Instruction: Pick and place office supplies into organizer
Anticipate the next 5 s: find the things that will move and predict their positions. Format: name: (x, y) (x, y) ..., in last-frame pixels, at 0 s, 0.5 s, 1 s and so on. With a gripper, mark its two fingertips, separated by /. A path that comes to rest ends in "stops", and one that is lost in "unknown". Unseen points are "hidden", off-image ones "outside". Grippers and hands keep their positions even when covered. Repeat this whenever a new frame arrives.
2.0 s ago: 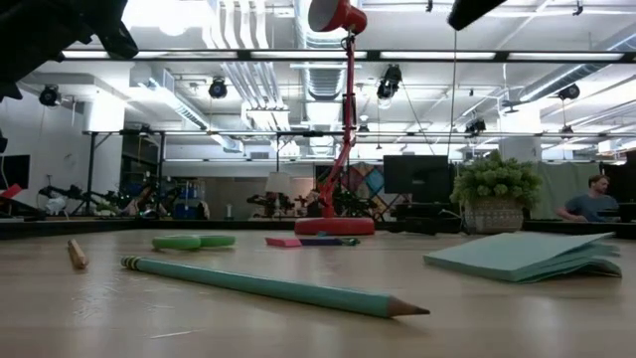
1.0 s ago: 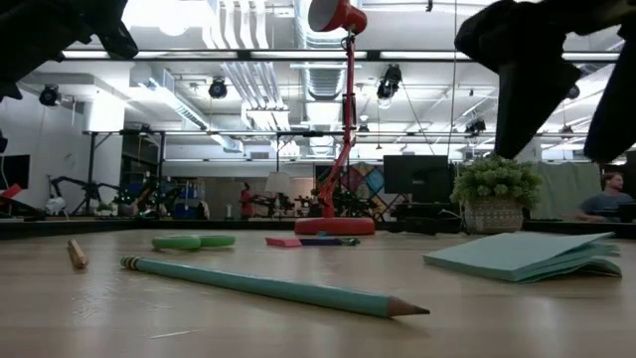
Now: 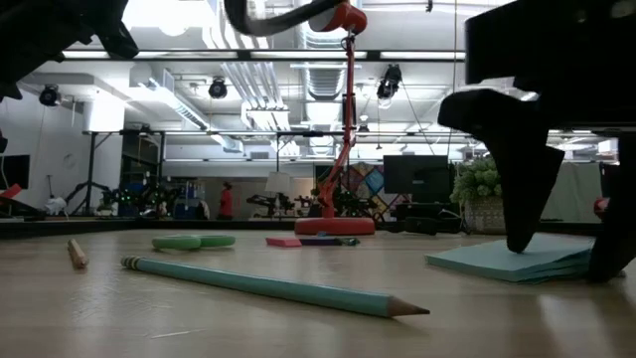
light blue sticky note pad: (524, 259) (521, 256) (518, 254) (521, 242) (528, 226) (551, 248) (566, 264) (569, 265) (571, 266) stops
robot's right gripper: (609, 307)/(530, 274) (593, 305)/(577, 300) (589, 287)/(588, 287) (546, 199)/(546, 199) (545, 196)/(544, 196) (543, 148)/(542, 148) (557, 124)/(556, 124) outside/(626, 116) outside/(631, 244) outside/(623, 257) outside

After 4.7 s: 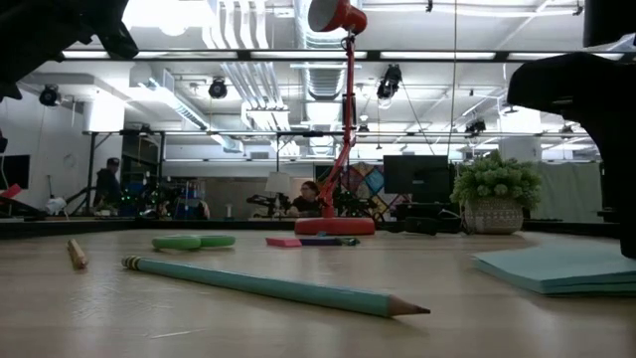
light blue sticky note pad: (574, 268) (577, 267) (587, 268) (600, 253) (601, 239) (599, 271) (599, 271) (601, 275) (617, 278) (631, 275) hidden
robot's right gripper: outside/(624, 265) outside outside outside (632, 114)/(632, 114) outside/(615, 72) outside/(603, 242) outside/(602, 301) outside outside outside

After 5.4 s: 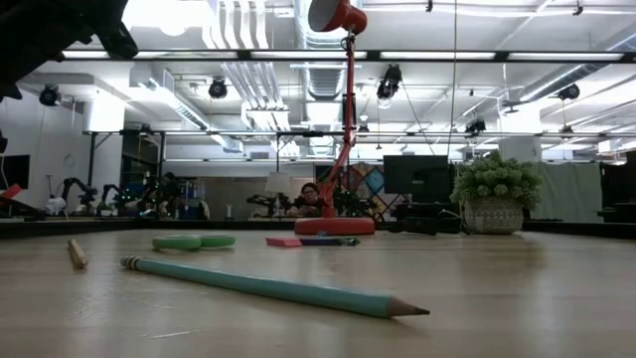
robot's left gripper: outside outside outside outside outside outside outside outside (154, 0)/outside (176, 16)/(172, 11) (254, 35)/(248, 19)
robot's right gripper: outside outside outside outside outside outside (476, 67)/(456, 91) (339, 1)/(333, 9) (446, 2)/(441, 6) outside outside

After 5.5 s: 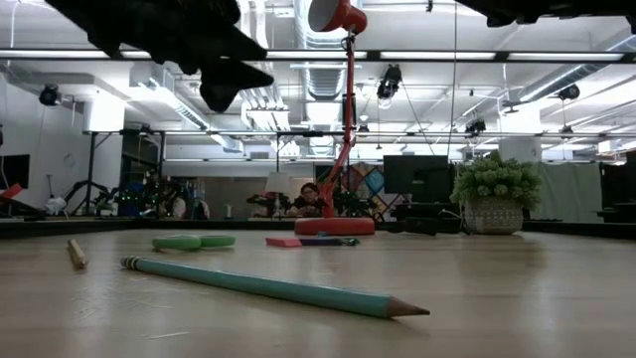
green-handled scissors: (192, 242) (192, 242) (192, 242) (188, 242) (192, 242) (190, 240) (211, 196) (312, 67) (344, 30) stops
robot's left gripper: (275, 80)/(268, 57) (227, 128)/(210, 106) (180, 197)/(153, 186) (174, 261)/(146, 265) (182, 270)/(156, 278) (167, 311)/(163, 312) (229, 199)/(228, 199) outside outside stops
robot's right gripper: outside outside outside (451, 6)/(448, 7) (452, 7)/(449, 8) (452, 6)/(449, 8) outside outside outside outside outside

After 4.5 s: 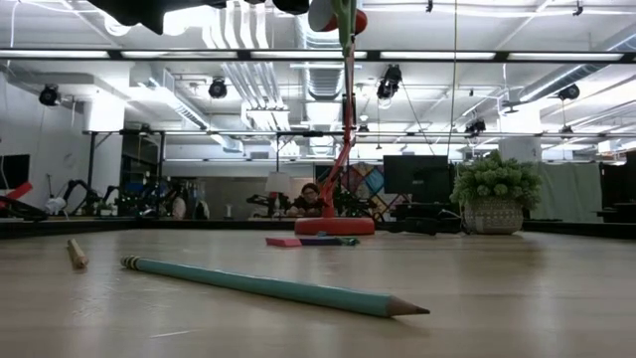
green-handled scissors: (347, 30) (347, 30) (347, 30) (364, 29) (402, 29) (476, 30) (524, 28) hidden hidden hidden hidden
robot's left gripper: outside outside outside outside outside (353, 4)/outside (353, 6)/outside (351, 14)/(347, 4) (349, 28)/(348, 19) stops
robot's right gripper: outside outside outside outside outside outside outside outside outside outside/(633, 40) outside

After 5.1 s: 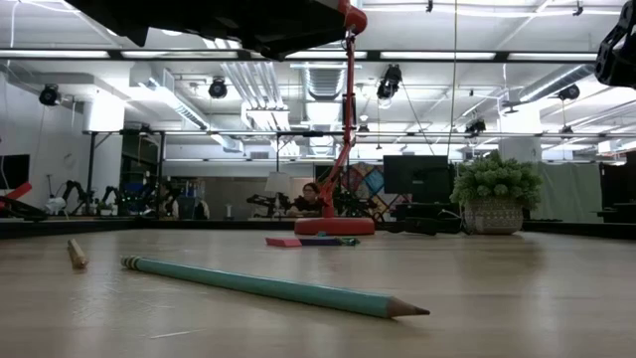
robot's left gripper: (349, 30)/(348, 19) (348, 38)/(347, 26) outside outside outside (634, 2)/(634, 1) outside (633, 15)/outside (599, 17)/(603, 9) outside outside

